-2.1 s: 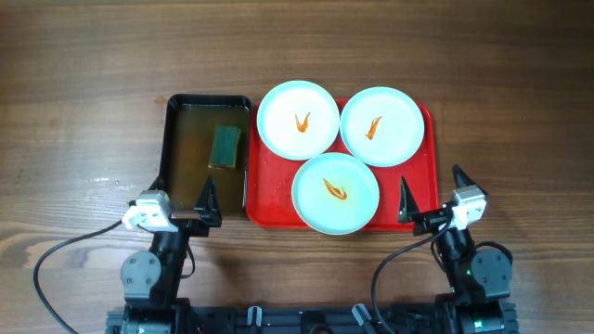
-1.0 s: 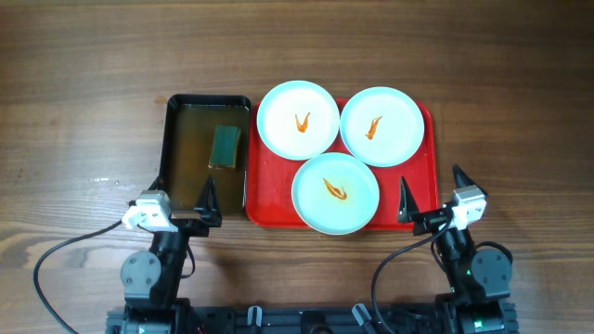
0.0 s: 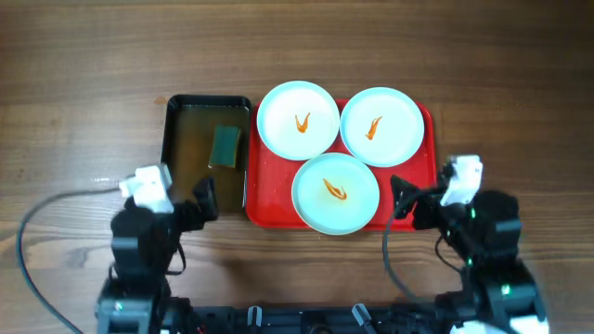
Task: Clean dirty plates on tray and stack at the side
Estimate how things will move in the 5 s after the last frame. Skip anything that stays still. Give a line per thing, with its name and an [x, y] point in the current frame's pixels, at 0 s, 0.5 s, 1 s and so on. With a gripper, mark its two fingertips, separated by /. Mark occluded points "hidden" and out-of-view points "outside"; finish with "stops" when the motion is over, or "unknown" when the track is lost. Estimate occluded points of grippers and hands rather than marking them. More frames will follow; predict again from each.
green and yellow sponge: [225, 147] [225, 147] [225, 148] [225, 150] [227, 153] [227, 153] [229, 150] [232, 123] [226, 71] [222, 78] [233, 139]
robot's left gripper: [163, 182]/[209, 177] [166, 149]/[213, 139] [206, 122]/[243, 124] [225, 145]/[244, 147] [234, 151]/[235, 151] [234, 153]/[234, 153] [228, 150]/[228, 150] [230, 120]/[231, 120] [222, 71]/[222, 71] [219, 66]/[219, 66] [221, 145]/[221, 145]
robot's right gripper: [393, 177]/[436, 173] [379, 161]/[420, 161] [378, 162]/[419, 161] [378, 162]/[419, 162] [380, 166]/[411, 166] [370, 193]/[384, 195] [376, 193]/[376, 193] stops

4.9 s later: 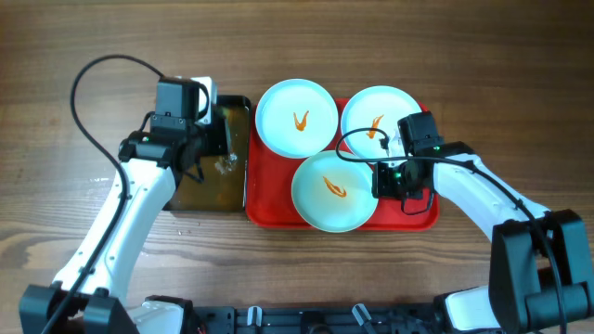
green and yellow sponge: [225, 135] [264, 152] [304, 169] [343, 186] [278, 163] [226, 148] [226, 158] stops
robot's left gripper: [220, 127]/[220, 127] [253, 154]/[253, 154] [348, 166]/[349, 166] [344, 187]/[344, 187] [302, 160]/[302, 160] [221, 147]/[221, 147] [214, 164]/[239, 161] [228, 146]/[230, 146] [228, 170]/[228, 170] [218, 156]/[237, 154] [254, 145]/[255, 145]

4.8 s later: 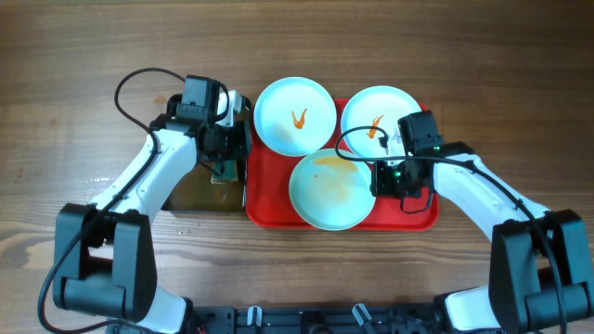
pale blue plate: [332, 189] [335, 187] [338, 185] [337, 185] [333, 186] [329, 188] [325, 185] [321, 180] [317, 175] [330, 176] [347, 178]
robot's right gripper: [373, 188]/[373, 188] [380, 164]/[380, 164] [372, 183]/[373, 183] [397, 196]/[397, 196] [380, 180]/[380, 180] [366, 191]/[366, 191] [384, 199]/[384, 199] [368, 181]/[368, 181] [358, 181]/[358, 181] [400, 197]/[400, 197] [425, 177]/[425, 177]

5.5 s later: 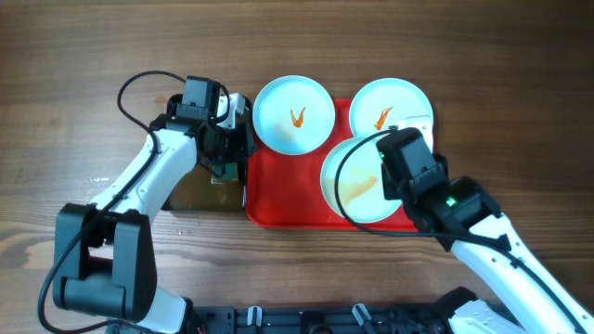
pale blue plate: [364, 180] [364, 181] [364, 181] [362, 171] [359, 158] [361, 145] [375, 135] [421, 136] [474, 143] [477, 149] [478, 149]
robot's left gripper: [254, 149]/[255, 148] [254, 149]/[255, 149] [254, 149]/[255, 148] [254, 149]/[255, 149] [254, 149]/[255, 148] [254, 149]/[255, 148] [254, 149]/[255, 148] [254, 149]/[255, 149] [252, 149]/[255, 149] [229, 148]/[241, 146] [221, 150]/[235, 147]
robot's right gripper: [408, 161]/[408, 161] [405, 159]/[416, 161] [398, 179]/[405, 181] [398, 178]/[399, 178] [415, 145]/[415, 145] [386, 120]/[386, 120] [388, 106]/[388, 106] [478, 137]/[479, 137] [493, 153]/[507, 169] [371, 130]/[391, 132] [318, 138]/[338, 142]

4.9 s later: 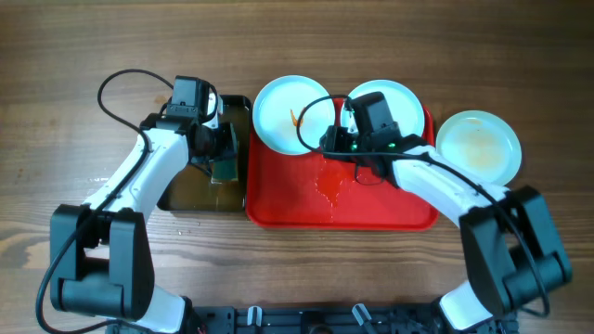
pale blue plate: [293, 114] [300, 144] [305, 168] stops
green and yellow sponge: [225, 162] [225, 162] [225, 162] [225, 162] [225, 163] [225, 164] [228, 157] [233, 148] [252, 148] [310, 159] [286, 156]
robot's left gripper: [222, 149]/[236, 147] [221, 150]/[235, 148] [219, 152]/[236, 149] [213, 157]/[233, 153] [218, 156]/[236, 154] [227, 163]/[230, 163] [228, 164]/[232, 163] [229, 147]/[229, 147] [245, 144]/[245, 144] [321, 164]/[322, 164] [282, 160]/[282, 160]
robot's right gripper: [321, 139]/[342, 142] [328, 149]/[331, 151] [345, 178]/[346, 179] stops

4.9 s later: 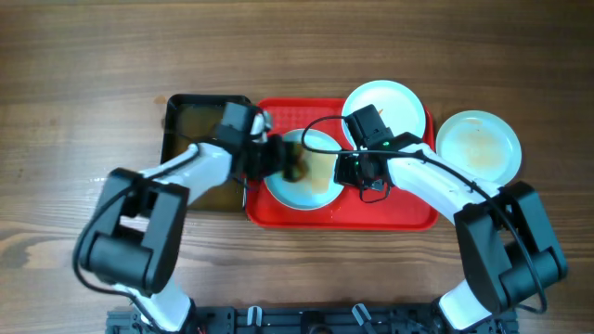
pale blue plate: [304, 169] [303, 170] [303, 170] [303, 170] [303, 170] [303, 170] [303, 170] [303, 170] [303, 170] [303, 170] [325, 154]
green and yellow sponge: [296, 161] [244, 134] [248, 148] [226, 154] [210, 158] [223, 154] [217, 162] [217, 168] stops
black water tub: [205, 153] [205, 153] [193, 152] [182, 152] [176, 152] [201, 155] stops
robot's left gripper: [293, 163]/[293, 163] [241, 135]/[241, 135] [274, 154]/[274, 154] [228, 153]/[228, 153] [210, 158]/[210, 158] [223, 154]/[223, 154] [204, 158]/[230, 155] [217, 150]/[217, 150] [209, 185]/[229, 181] [207, 181]/[224, 178] [205, 179]/[226, 176]
robot's right gripper: [345, 178]/[345, 178] [345, 178]/[345, 178] [340, 174]/[346, 175] [341, 173]/[345, 174] [341, 174]/[345, 175] [342, 174]/[345, 175] [341, 174]/[345, 175] [341, 174]/[345, 175] [341, 174]/[345, 175] [339, 172]/[345, 173] [358, 144]/[358, 144]

